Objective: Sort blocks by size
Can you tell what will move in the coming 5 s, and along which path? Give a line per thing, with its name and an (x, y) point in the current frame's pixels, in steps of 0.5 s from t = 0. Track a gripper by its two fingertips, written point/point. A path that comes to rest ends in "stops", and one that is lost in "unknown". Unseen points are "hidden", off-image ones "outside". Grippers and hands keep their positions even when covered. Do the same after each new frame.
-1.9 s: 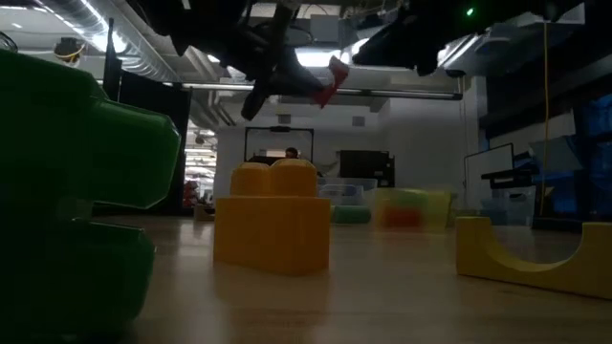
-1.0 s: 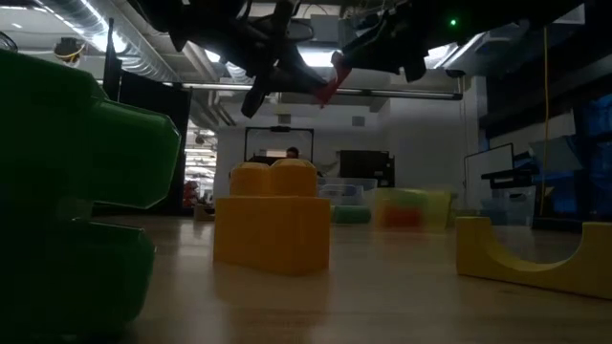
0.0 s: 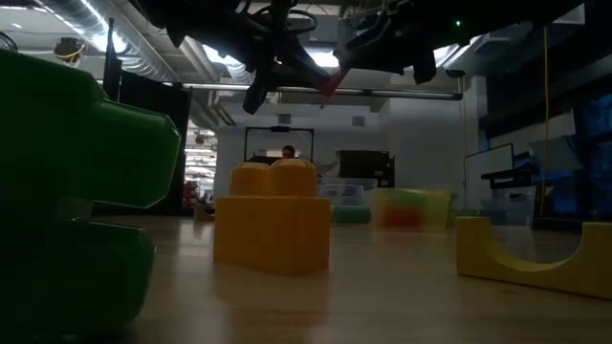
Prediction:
red arch block: (335, 75) (360, 105) (385, 135) (437, 167) (468, 184) (499, 207) (513, 218) stops
robot's left gripper: (325, 83)/(327, 80) (324, 86)/(328, 77) (305, 117)/(314, 104) (299, 124)/(308, 112) (286, 138)/(294, 131) (281, 141)/(289, 135) (252, 159)/(263, 155) (212, 179)/(219, 179) (200, 202)/(206, 205) (205, 190)/(214, 191) (188, 191)/(205, 191)
robot's right gripper: (338, 62)/(340, 54) (342, 66)/(344, 60) (375, 125)/(379, 117) (432, 165)/(436, 156) (463, 178)/(465, 167) (457, 186)/(459, 174) (469, 176)/(471, 163) (458, 168)/(461, 157) stops

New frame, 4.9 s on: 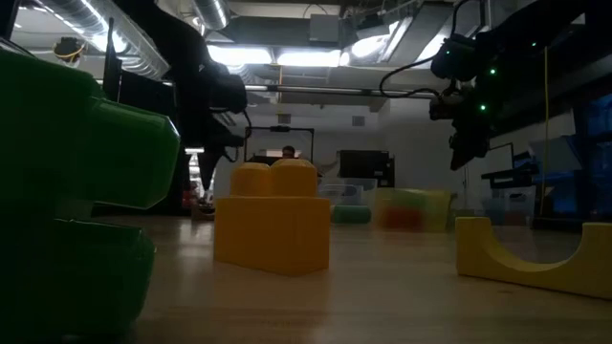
natural wood arch block: (203, 211) (203, 211) (208, 205) (213, 199) (218, 193) (284, 152) (314, 130) (331, 117) (337, 109) (342, 101) (342, 101)
robot's left gripper: (190, 188)/(206, 189) (189, 202)/(207, 202) (194, 207)/(205, 207) (200, 212)/(202, 212) (218, 189)/(219, 188) (278, 149)/(279, 148) (301, 135)/(302, 134) (318, 121)/(320, 119) (327, 114)/(328, 112) (334, 106)/(336, 104) (335, 106)/(336, 104)
robot's right gripper: (454, 169)/(458, 159) (454, 169)/(458, 159) (454, 169)/(458, 159) (455, 169)/(458, 159) (456, 170)/(459, 160) (441, 167)/(444, 159) (385, 117)/(385, 118) (355, 90)/(356, 90) (349, 95)/(353, 90) stops

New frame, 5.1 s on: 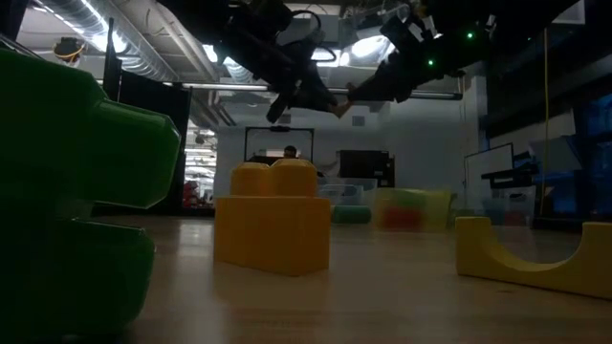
natural wood arch block: (342, 101) (394, 141) (456, 171) (492, 204) stops
large orange-yellow studded block: (272, 219) (272, 219) (272, 219) (272, 219) (272, 219) (272, 219) (272, 219) (272, 219) (263, 220) (201, 147) (139, 75)
robot's left gripper: (334, 107)/(337, 103) (321, 124)/(329, 114) (315, 131)/(323, 121) (315, 131)/(324, 121) (334, 112)/(334, 102) (321, 61)/(297, 39) (337, 62)/(321, 39) (302, 145)/(266, 134) (275, 230)/(229, 231) (264, 239)/(234, 241) (202, 86)/(177, 69)
robot's right gripper: (350, 96)/(354, 94) (394, 136)/(398, 129) (454, 165)/(457, 156) (463, 174)/(467, 162) (447, 148)/(451, 138) (415, 133)/(420, 129) (410, 112)/(415, 118) (428, 63)/(427, 82) (424, 24)/(421, 53) (437, 55)/(441, 93) (494, 124)/(487, 154)

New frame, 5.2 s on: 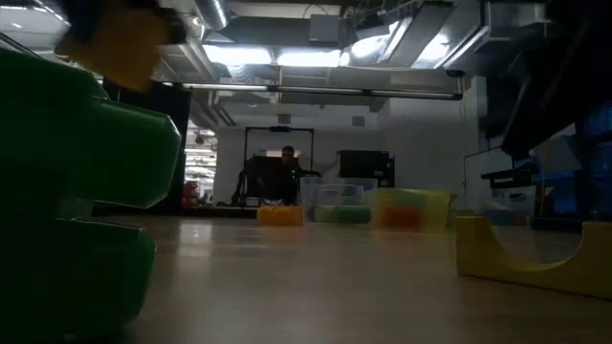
large orange-yellow studded block: (115, 46) (46, 55) hidden hidden hidden hidden hidden hidden hidden hidden hidden
yellow arch block: (537, 258) (537, 258) (537, 258) (537, 258) (537, 258) (526, 256) (479, 219) (423, 155) (444, 159) (465, 163) (474, 165)
robot's left gripper: (112, 68)/(89, 50) (5, 68)/outside outside outside outside outside (26, 119)/(6, 112) (151, 90)/(123, 69) (234, 90)/(220, 83) (256, 105)/(252, 101) (267, 111)/(270, 109)
robot's right gripper: (537, 134)/(506, 158) (610, 79)/(530, 120) outside/(544, 108) outside/(564, 174) outside/(542, 192) outside/(548, 280) (450, 245)/(443, 240) (420, 146)/(417, 144) (468, 147)/(468, 145) (459, 169)/(460, 166) (465, 172)/(467, 169)

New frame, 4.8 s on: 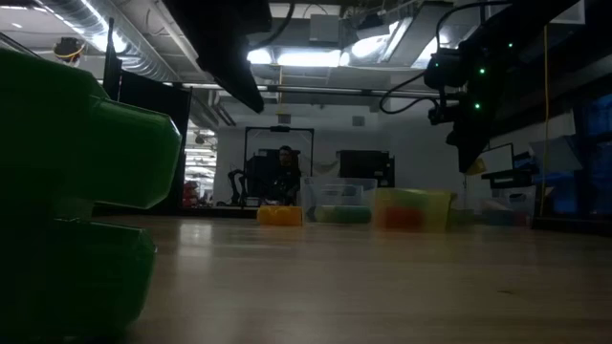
yellow arch block: (473, 165) (474, 165) (474, 164) (491, 218) stops
robot's left gripper: (262, 111)/(261, 108) (274, 109)/(279, 106) (279, 104)/(280, 95) (279, 28)/(258, 5) outside outside (167, 89)/outside (185, 125)/(48, 124) (136, 162)/(68, 165) (128, 137)/(126, 137) (203, 18)/(202, 18)
robot's right gripper: (464, 171)/(466, 169) (466, 172)/(468, 169) (466, 171)/(468, 168) (464, 174)/(471, 166) (464, 179)/(476, 179) (454, 166)/(466, 169) (441, 148)/(451, 156) (420, 117)/(427, 133) (417, 107)/(422, 125) stops

